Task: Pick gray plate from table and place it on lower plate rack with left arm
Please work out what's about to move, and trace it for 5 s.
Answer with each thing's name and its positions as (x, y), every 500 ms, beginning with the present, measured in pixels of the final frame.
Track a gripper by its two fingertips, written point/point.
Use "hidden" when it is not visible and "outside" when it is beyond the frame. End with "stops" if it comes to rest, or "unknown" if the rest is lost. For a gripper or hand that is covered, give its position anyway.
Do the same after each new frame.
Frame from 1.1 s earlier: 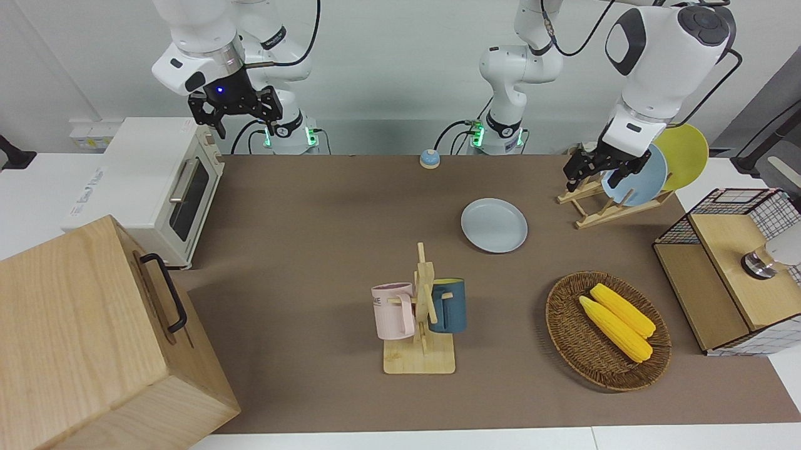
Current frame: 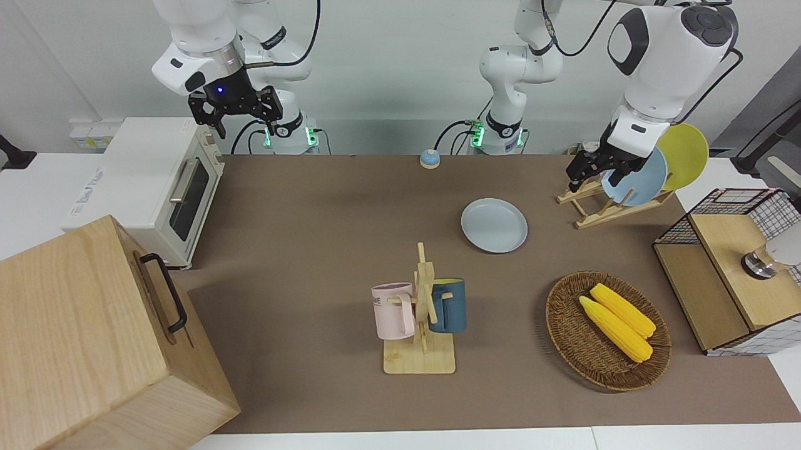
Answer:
gray plate: (494, 225) (494, 225) (494, 225) (494, 225) (494, 225) (494, 225) (494, 225) (494, 225) (496, 225) (517, 219) (552, 200)
robot's left gripper: (573, 188)/(610, 182) (573, 189)/(609, 182) (567, 192)/(602, 186) (551, 213)/(584, 206) (536, 217)/(567, 211) (517, 215)/(546, 210) (509, 222)/(535, 216) (512, 223)/(526, 220) (520, 221)/(522, 220) (546, 209)/(547, 208) (583, 185)/(584, 185)

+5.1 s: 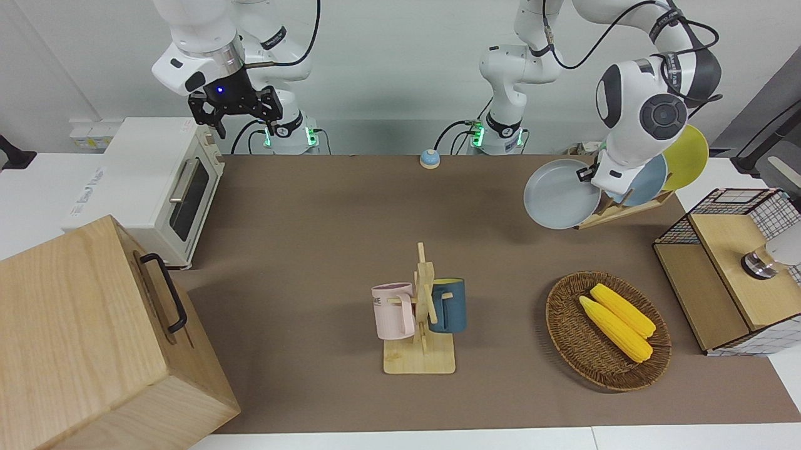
gray plate: (562, 194) (586, 184) (601, 181) (601, 183) (598, 189) stops
robot's left gripper: (593, 178)/(594, 177) (624, 163)/(625, 162) (639, 155)/(640, 154) (634, 157)/(635, 156) (624, 165)/(625, 165) (616, 172)/(625, 166) (602, 178)/(623, 166) (573, 181)/(607, 161) (554, 183)/(587, 166) (554, 202)/(584, 183) (566, 188)/(605, 182)

